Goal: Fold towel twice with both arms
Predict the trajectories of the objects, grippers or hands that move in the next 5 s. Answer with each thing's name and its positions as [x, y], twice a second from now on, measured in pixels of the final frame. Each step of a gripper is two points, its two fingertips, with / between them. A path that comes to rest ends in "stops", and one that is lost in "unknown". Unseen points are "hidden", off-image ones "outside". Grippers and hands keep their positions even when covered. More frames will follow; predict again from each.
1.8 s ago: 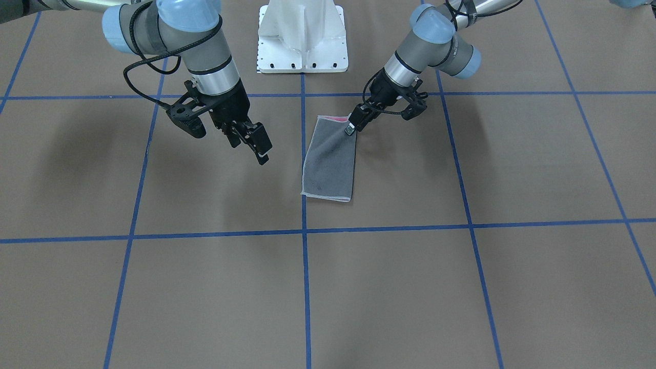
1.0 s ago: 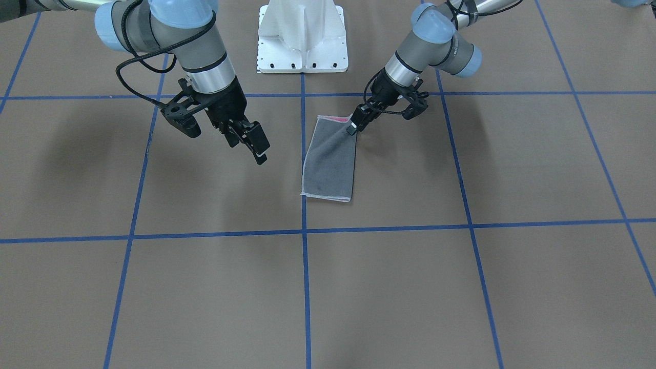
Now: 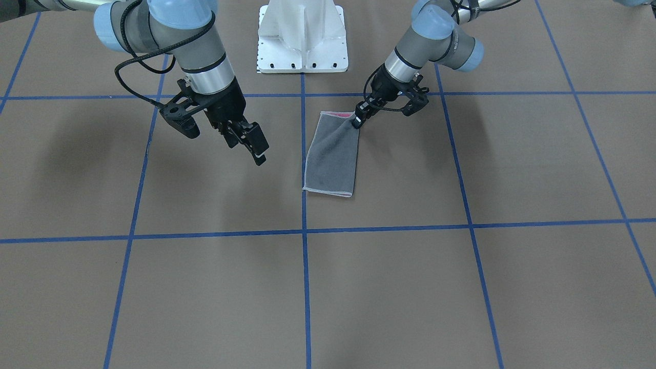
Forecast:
grey and pink towel: [332, 155] [332, 153] [330, 164] [325, 188] [314, 200] [310, 205] [308, 210] stops
robot's left gripper: [355, 127]/[355, 127] [354, 119]/[353, 119] [343, 137]/[343, 137] [347, 161]/[346, 161] [324, 184]/[324, 184] [316, 210]/[315, 210] [306, 224]/[305, 224] [301, 229]/[296, 234] [302, 222]/[280, 243] [318, 197]/[295, 219] [388, 177]/[369, 197]
robot's right gripper: [261, 163]/[236, 147] [261, 163]/[236, 147] [260, 164]/[235, 148] [260, 163]/[235, 147] [251, 165]/[226, 147] [226, 171]/[202, 152] [224, 171]/[199, 152] [223, 172]/[198, 153] [224, 171]/[199, 152] [243, 169]/[218, 151] [286, 192]/[263, 173]

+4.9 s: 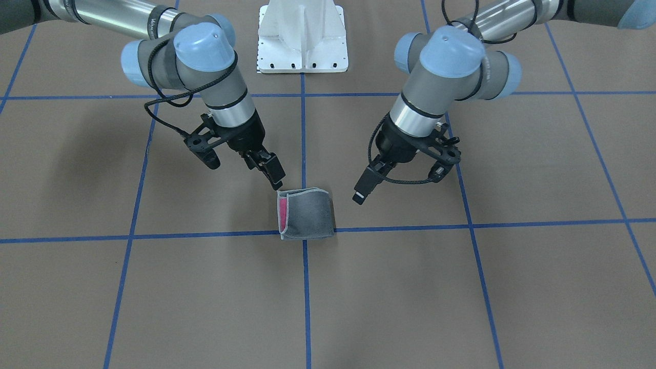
robot's left gripper: [376, 181]/[356, 201] [405, 172]/[386, 191] [405, 171]/[386, 191] [404, 171]/[385, 190] [404, 171]/[384, 190] [404, 171]/[384, 190] [402, 171]/[383, 191] [395, 174]/[375, 195] stops
robot's right gripper: [277, 187]/[254, 168] [305, 211]/[285, 191] [307, 216]/[288, 196] [306, 215]/[287, 195] [304, 214]/[286, 194] [302, 213]/[287, 197] [299, 211]/[289, 200] [293, 205]/[287, 199] [292, 204]/[286, 198] [295, 201]/[289, 194] [295, 199]/[290, 194]

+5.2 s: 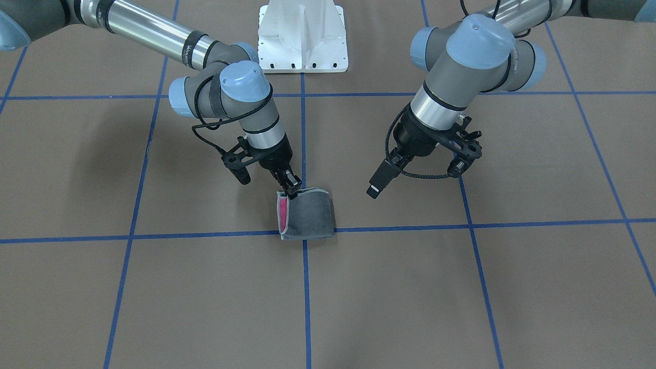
grey and pink towel: [306, 214] [305, 214] [304, 214] [302, 214] [302, 214] [301, 213] [300, 212] [300, 212] [300, 212] [298, 212] [291, 213]
robot's left gripper: [392, 174]/[371, 195] [390, 174]/[370, 194] [389, 174]/[369, 195] [388, 174]/[368, 195] [386, 175]/[366, 196] [386, 175]/[366, 196] [386, 175]/[366, 196] [387, 175]/[367, 196] [393, 170]/[373, 192] [402, 162]/[383, 184] [407, 162]/[387, 185]
robot's right gripper: [295, 198]/[291, 194] [292, 194]/[292, 194] [288, 195]/[288, 195] [280, 195]/[280, 195] [273, 194]/[273, 194] [274, 198]/[268, 191] [282, 201]/[266, 184] [311, 209]/[290, 189] [332, 216]/[312, 197] [338, 219]/[319, 200] [329, 220]/[310, 201]

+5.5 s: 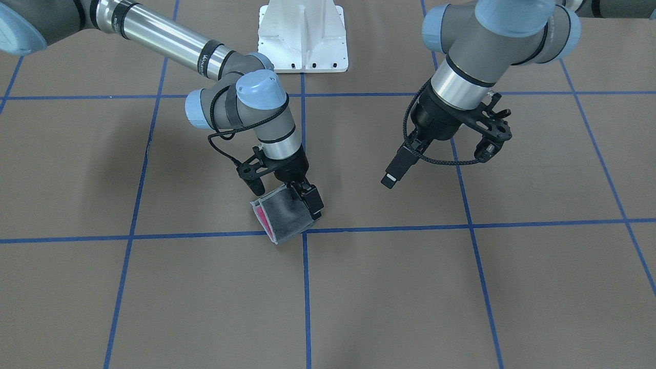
robot's left gripper: [406, 161]/[386, 184] [406, 161]/[386, 185] [403, 160]/[384, 184] [402, 159]/[382, 183] [402, 160]/[382, 184] [402, 159]/[382, 183] [402, 159]/[382, 183] [402, 159]/[381, 183] [404, 159]/[384, 183] [439, 152]/[414, 170] [521, 138]/[487, 144]
robot's right gripper: [317, 218]/[298, 198] [310, 218]/[292, 197] [304, 219]/[286, 199] [299, 219]/[281, 198] [304, 220]/[285, 199] [313, 231]/[296, 210] [315, 227]/[298, 207] [313, 227]/[296, 207] [296, 228]/[279, 205] [224, 228]/[205, 205] [141, 221]/[118, 204]

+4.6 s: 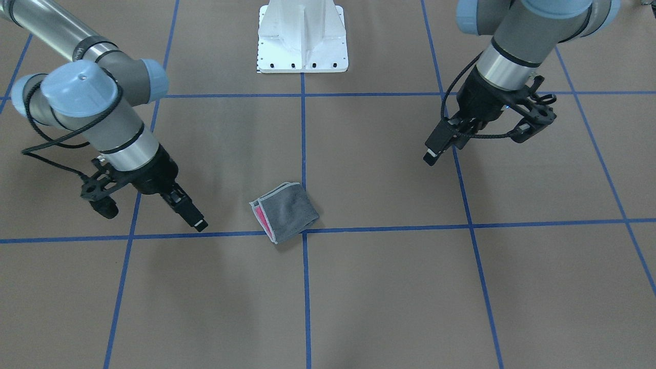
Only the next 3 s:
robot's left gripper: [456, 148]/[429, 162] [542, 137]/[505, 140] [604, 128]/[561, 124] [627, 122]/[585, 113] [646, 115]/[606, 107] outside/[620, 105] outside/[623, 108]
robot's right gripper: [204, 228]/[185, 206] [119, 217]/[93, 202] [25, 191]/outside outside outside outside outside

